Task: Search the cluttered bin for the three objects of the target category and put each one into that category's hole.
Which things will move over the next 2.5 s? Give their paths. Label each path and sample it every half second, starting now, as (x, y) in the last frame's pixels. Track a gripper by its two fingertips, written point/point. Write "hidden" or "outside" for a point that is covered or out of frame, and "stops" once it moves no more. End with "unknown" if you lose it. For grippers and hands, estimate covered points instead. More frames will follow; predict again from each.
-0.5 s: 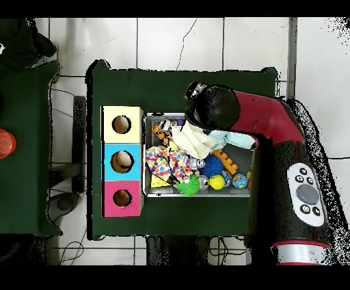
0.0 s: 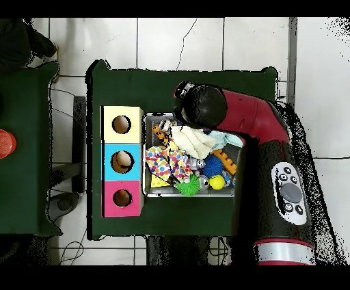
gripper: (191, 90)/(202, 97) (191, 92)/(200, 100) (201, 96)/(207, 106) (204, 107)/(209, 118) (209, 123)/(214, 134) (203, 127)/(207, 138)

